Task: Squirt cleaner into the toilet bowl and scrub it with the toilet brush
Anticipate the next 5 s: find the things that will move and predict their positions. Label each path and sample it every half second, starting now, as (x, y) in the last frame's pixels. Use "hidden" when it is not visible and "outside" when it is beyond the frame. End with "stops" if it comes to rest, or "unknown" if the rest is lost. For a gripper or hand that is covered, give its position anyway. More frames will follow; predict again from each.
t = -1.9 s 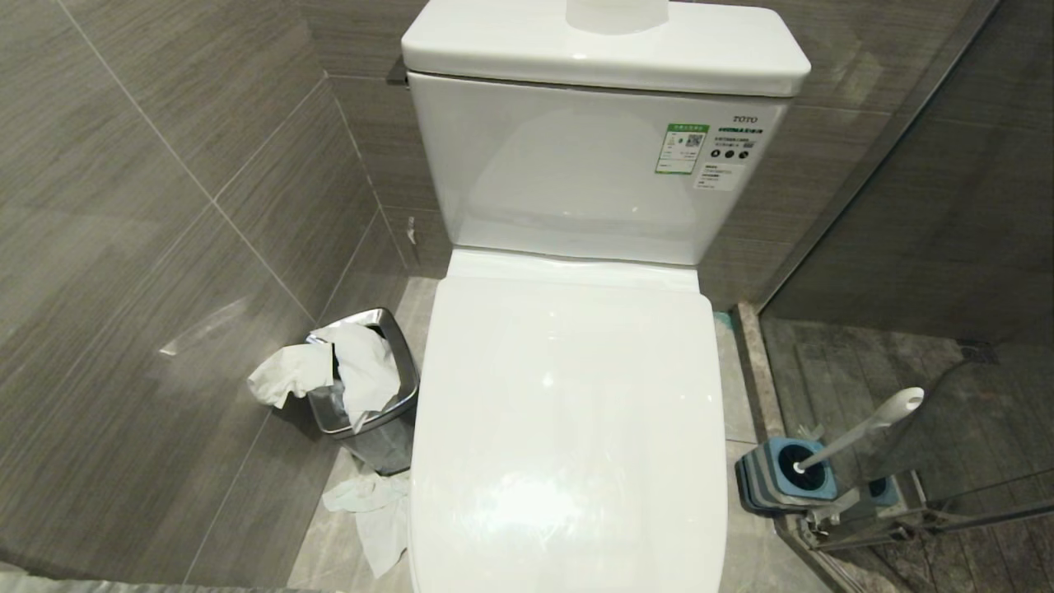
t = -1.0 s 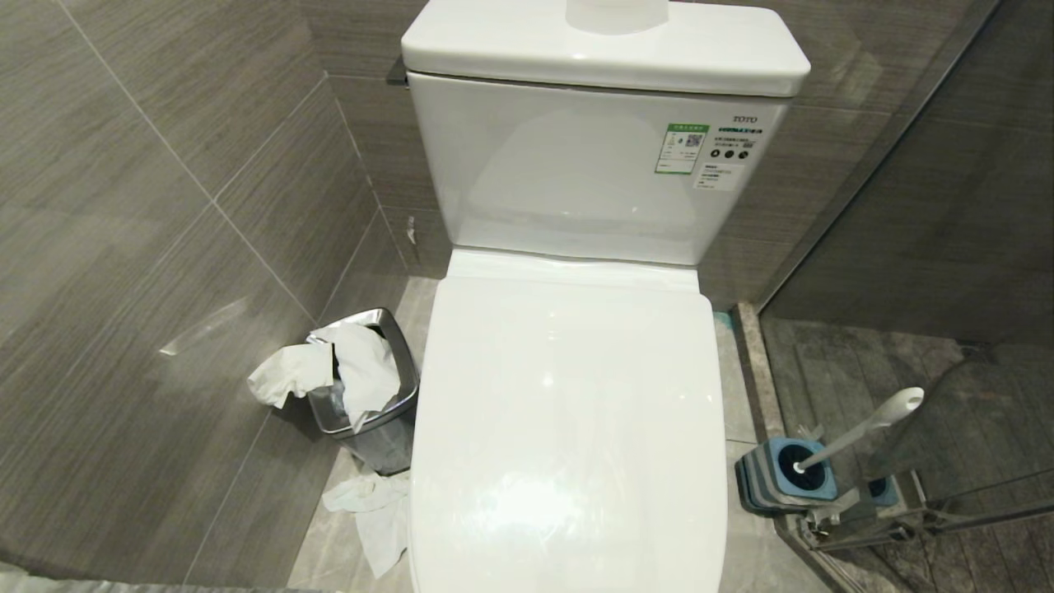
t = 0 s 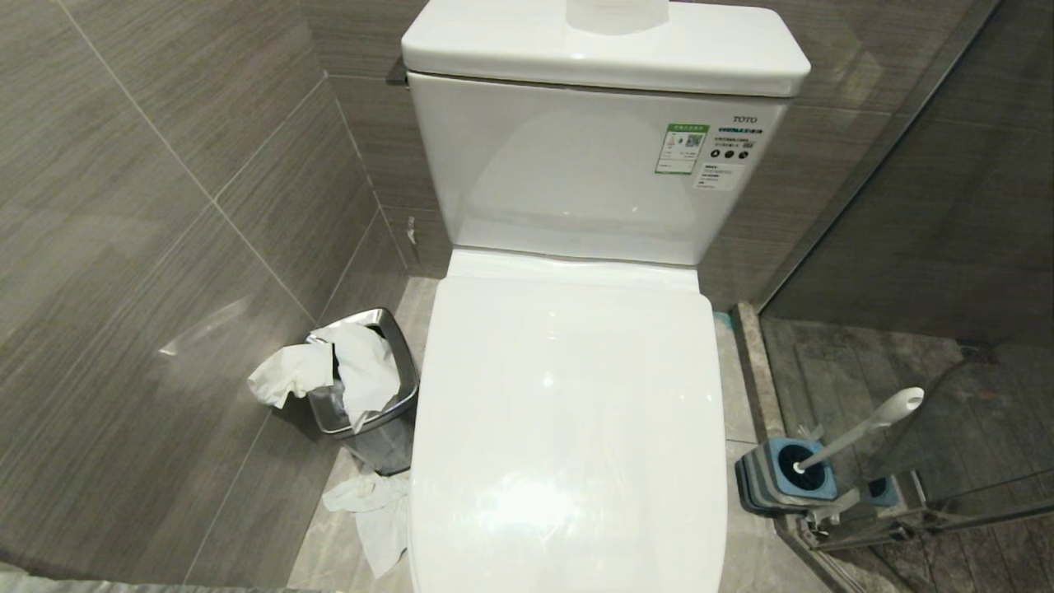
robot's left gripper: outside outside outside outside outside outside outside outside (117, 370) (247, 366) (330, 376)

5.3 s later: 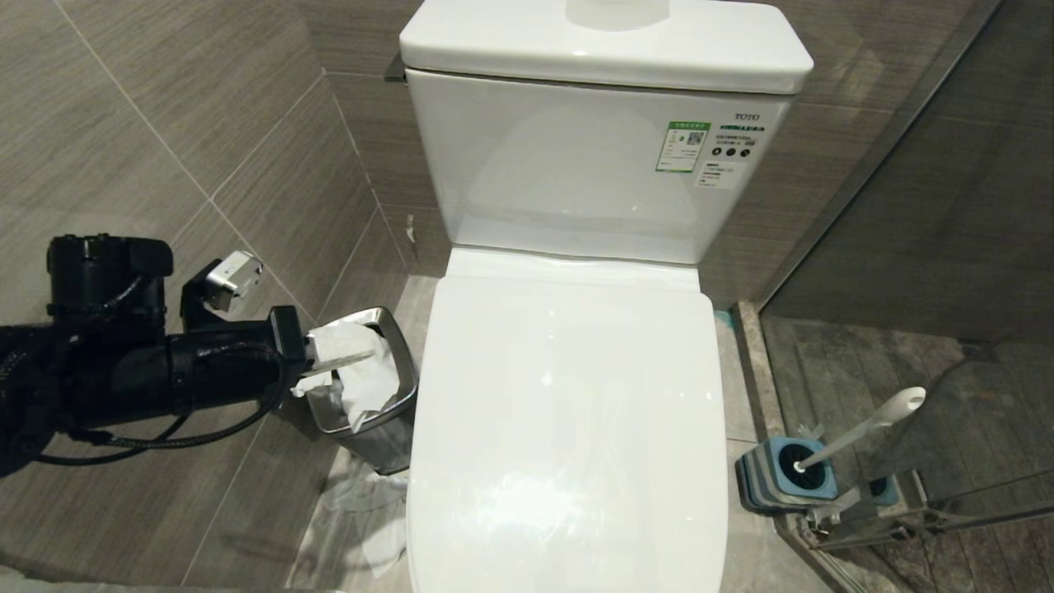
robot's left gripper: (354, 348) (358, 370) (345, 430) (349, 452) (351, 466) (360, 482) (365, 514) (377, 528) (387, 533) (393, 538) (401, 548)

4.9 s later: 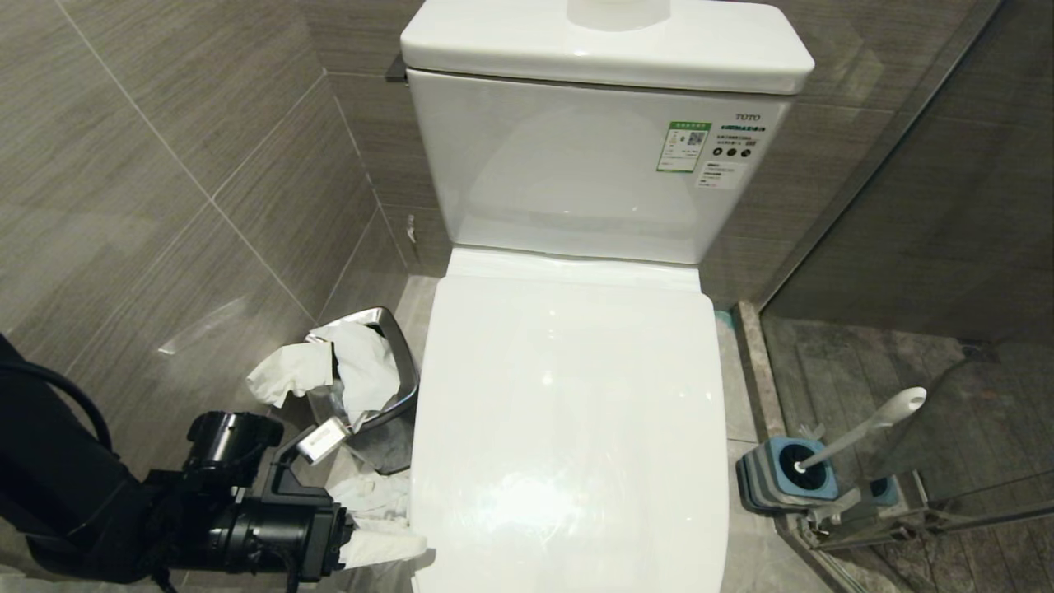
robot's left gripper: (399, 546) (404, 551) (408, 555) (410, 558) (394, 546) (388, 544) (387, 536) (386, 546) (398, 556) (406, 561) (412, 573)

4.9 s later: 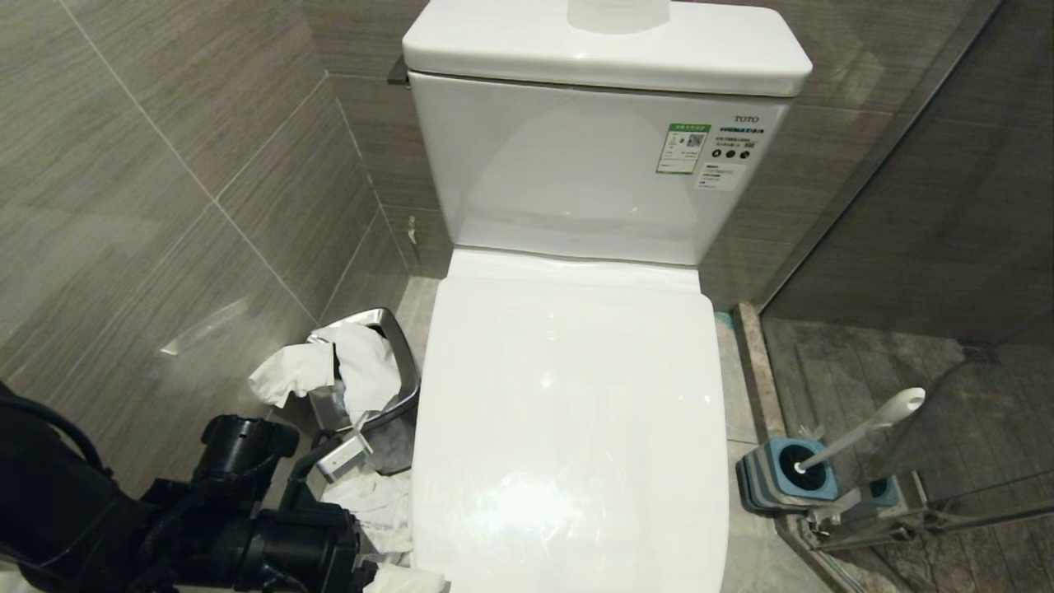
white toilet lid: (570, 461) (570, 462) (572, 465) (573, 468) (574, 472) (577, 474) (581, 473) (587, 470) (593, 454) (602, 415) (608, 355)
white toilet seat: hidden hidden hidden hidden hidden hidden hidden (585, 490) (591, 478) (600, 445) (607, 388)
robot's left gripper: (410, 570) (417, 588) outside (412, 581) (397, 553) (391, 550) (389, 541) (380, 493) (375, 443) (373, 375) (364, 322)

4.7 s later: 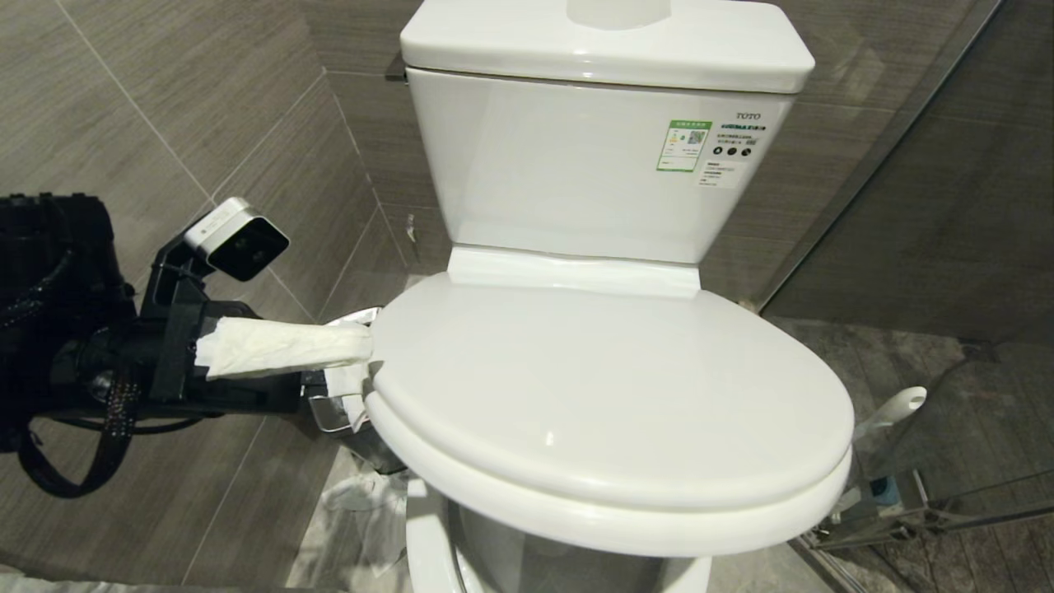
white toilet lid: (606, 392) (610, 323) (614, 258) (617, 207) (619, 162) (619, 123) (615, 96) (608, 92) (601, 99) stops
white toilet seat: (604, 427) (609, 354) (614, 287) (618, 234) (619, 186) (619, 142) (615, 112) (608, 104) (601, 109) stops
robot's left gripper: (368, 353) (362, 294) (356, 240) (354, 222) (353, 180) (360, 133) (392, 106) (437, 122) (458, 136) (457, 139) (432, 109)

